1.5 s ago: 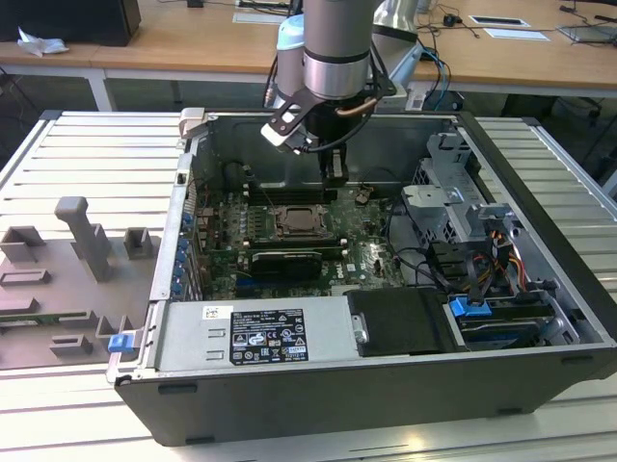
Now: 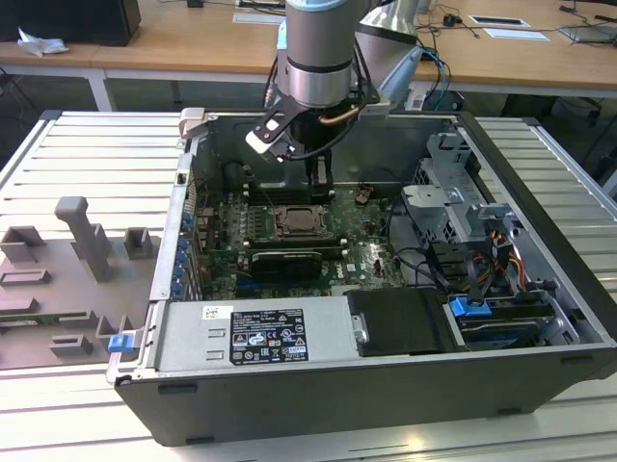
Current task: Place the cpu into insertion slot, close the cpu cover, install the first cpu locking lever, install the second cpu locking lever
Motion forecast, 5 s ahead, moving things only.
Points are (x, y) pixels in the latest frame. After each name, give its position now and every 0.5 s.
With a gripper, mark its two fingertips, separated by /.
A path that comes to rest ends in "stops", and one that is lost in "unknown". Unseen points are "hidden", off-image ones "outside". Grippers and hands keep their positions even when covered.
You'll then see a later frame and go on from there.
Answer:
gripper: (317, 216)/(317, 216) (312, 218)/(312, 218) (304, 219)/(304, 219) (301, 220)/(301, 220) (299, 220)/(299, 220) (299, 219)/(299, 219) stops

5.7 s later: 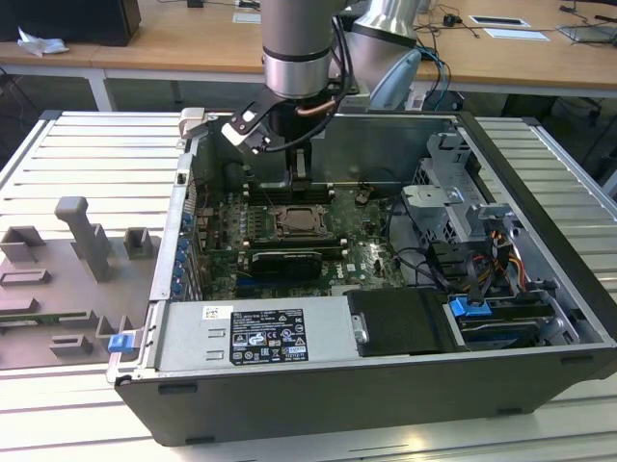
gripper: (299, 212)/(299, 211) (299, 208)/(299, 207) (299, 203)/(299, 203) (299, 198)/(299, 198) stops

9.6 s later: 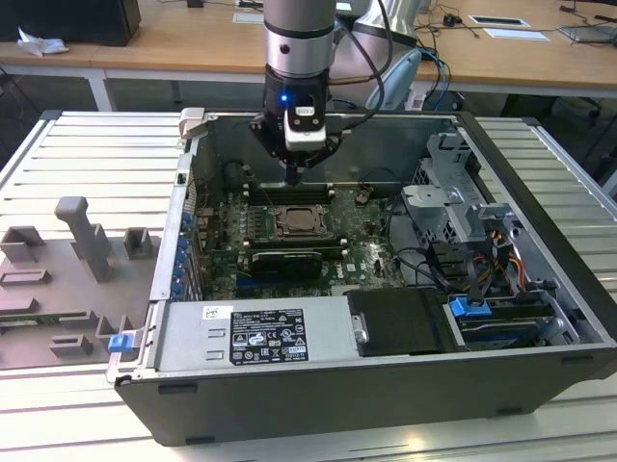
gripper: (294, 195)/(294, 195) (293, 195)/(293, 195) (293, 195)/(292, 195) (292, 195)/(291, 195) (292, 196)/(292, 196) (291, 196)/(291, 196) (289, 196)/(288, 196) (283, 196)/(282, 197) (267, 201)/(266, 201) (252, 204)/(251, 204) (249, 202)/(248, 202)

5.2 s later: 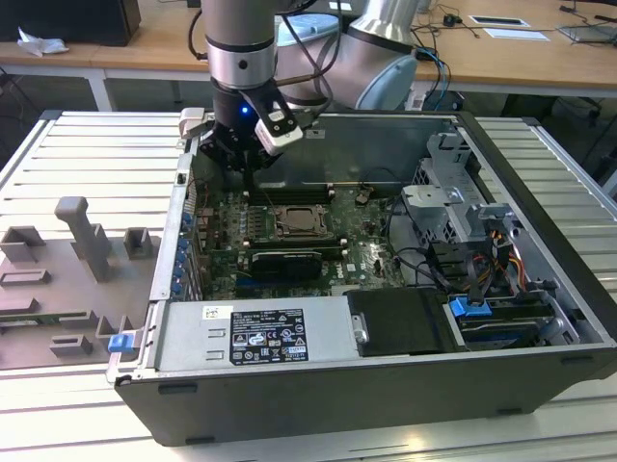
metal CPU locking lever: (268, 197) (268, 197) (278, 198) (294, 198) stops
gripper: (248, 201)/(248, 201) (248, 197)/(248, 197) (253, 197)/(252, 197) (262, 196)/(261, 196) (273, 195)/(272, 195) (277, 195)/(276, 195) (283, 198)/(282, 198) (292, 200)/(291, 200) (297, 202)/(297, 202) (301, 204)/(301, 204) (305, 206)/(305, 206)

